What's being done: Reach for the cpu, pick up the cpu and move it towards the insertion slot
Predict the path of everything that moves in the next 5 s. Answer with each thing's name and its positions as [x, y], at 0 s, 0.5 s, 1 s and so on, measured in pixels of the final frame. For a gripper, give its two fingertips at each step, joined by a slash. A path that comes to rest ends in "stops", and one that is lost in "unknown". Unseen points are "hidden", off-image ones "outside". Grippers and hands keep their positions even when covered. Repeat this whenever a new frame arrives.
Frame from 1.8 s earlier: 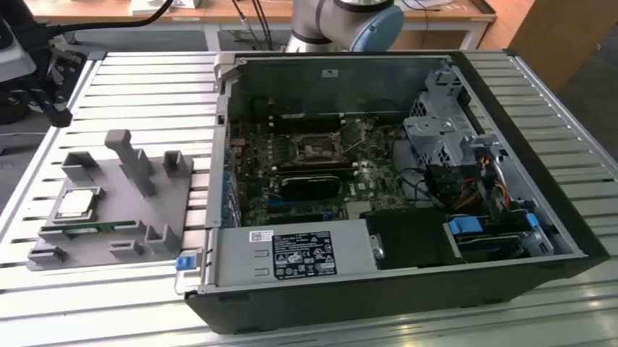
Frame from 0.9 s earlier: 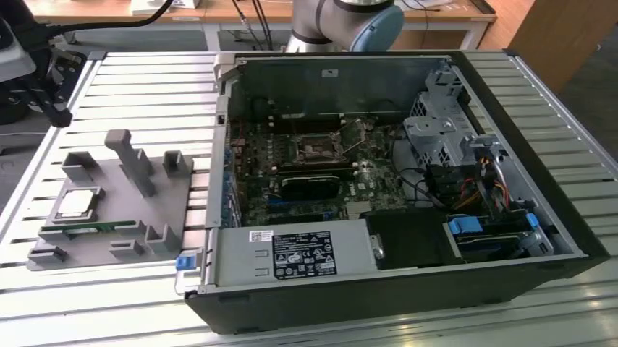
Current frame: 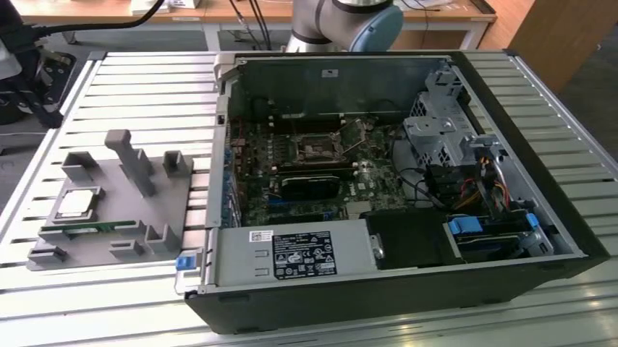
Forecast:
gripper: [59, 120]/[59, 120] [54, 123]/[54, 123] [53, 125]/[53, 125] [54, 127]/[53, 127] [54, 128]/[53, 128] [55, 130]/[54, 130] [56, 131]/[55, 131] [56, 133]/[56, 133] [59, 137]/[58, 137] [66, 141]/[52, 141] [72, 142]/[45, 144]

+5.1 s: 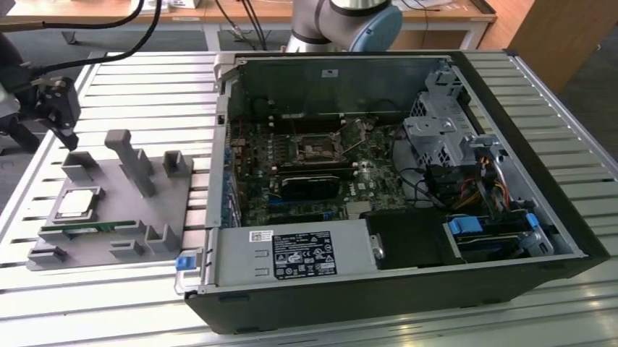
gripper: [74, 142]/[42, 145] [80, 144]/[37, 147] [83, 148]/[40, 151] [84, 151]/[42, 154] [85, 153]/[43, 157] [83, 155]/[41, 158] [80, 156]/[39, 160] [80, 158]/[39, 162] [83, 162]/[42, 165] [89, 163]/[39, 168] [91, 166]/[41, 170]

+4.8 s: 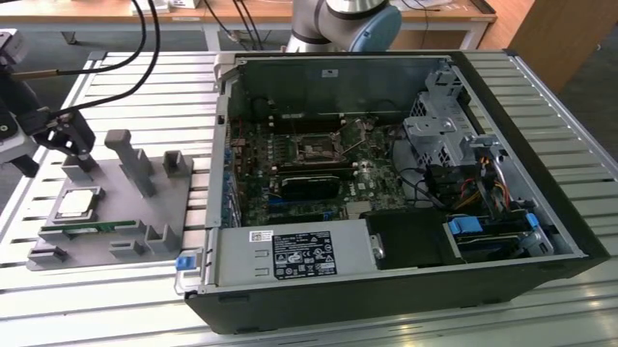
gripper: [90, 165]/[40, 169] [93, 167]/[40, 171] [95, 169]/[42, 174] [97, 172]/[45, 176] [98, 175]/[46, 179] [98, 179]/[47, 183] [98, 183]/[47, 187] [99, 187]/[49, 191] [99, 190]/[49, 194] [100, 193]/[51, 197] [99, 196]/[56, 200]

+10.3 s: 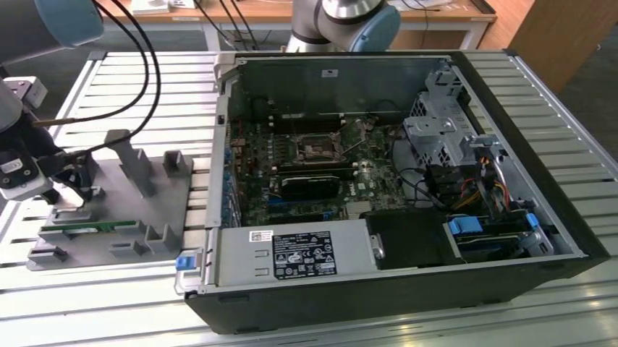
silver square CPU: [70, 197] [68, 195] [66, 194] [65, 192] [64, 191] [63, 190] stops
gripper: [90, 195]/[61, 197] [89, 194]/[59, 196] [88, 192]/[58, 195] [86, 191]/[56, 193] [85, 190]/[55, 192] [84, 188]/[54, 191] stops

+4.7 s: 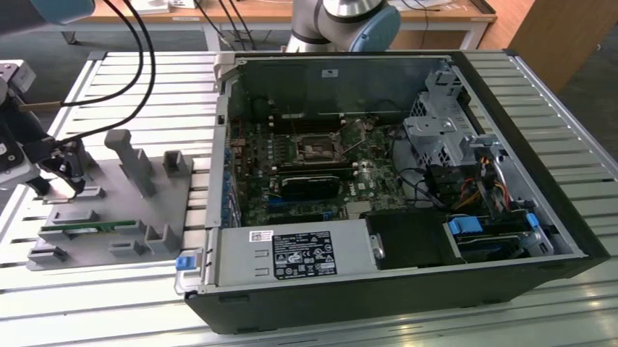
silver square CPU: [61, 187] [60, 186] [60, 186] [59, 185] [58, 184] [57, 183] [56, 182] [55, 181] [54, 181] stops

